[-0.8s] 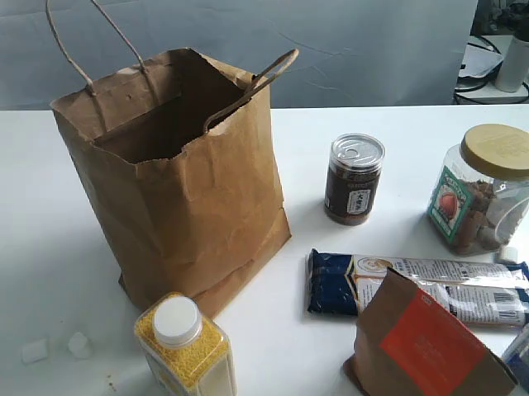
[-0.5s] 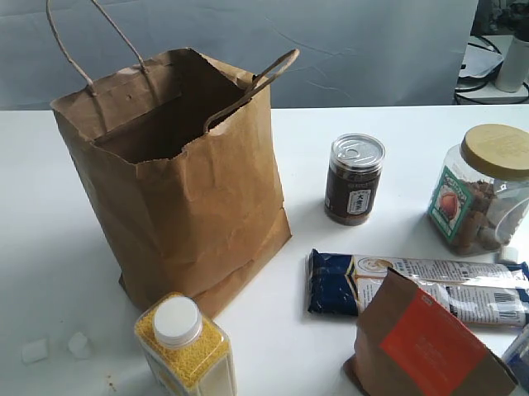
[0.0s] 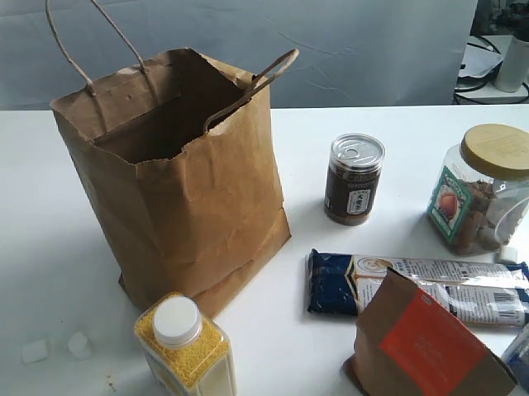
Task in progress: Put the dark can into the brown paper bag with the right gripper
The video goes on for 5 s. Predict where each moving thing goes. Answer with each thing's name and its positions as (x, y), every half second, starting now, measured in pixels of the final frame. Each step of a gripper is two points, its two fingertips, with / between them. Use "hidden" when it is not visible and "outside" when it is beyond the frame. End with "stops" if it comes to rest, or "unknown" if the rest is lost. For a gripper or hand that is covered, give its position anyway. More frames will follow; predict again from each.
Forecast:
dark can with silver lid: (354, 179) (354, 179) (354, 179) (354, 179) (360, 164) (367, 63) hidden hidden hidden hidden hidden
robot's right gripper: outside (416, 101)/(442, 97) (324, 146)/(395, 134) (321, 158)/(384, 139) (330, 170)/(375, 157) (372, 56)/(434, 38) outside (157, 73)/(217, 47) (135, 81)/(208, 54) outside (502, 138)/(502, 138)

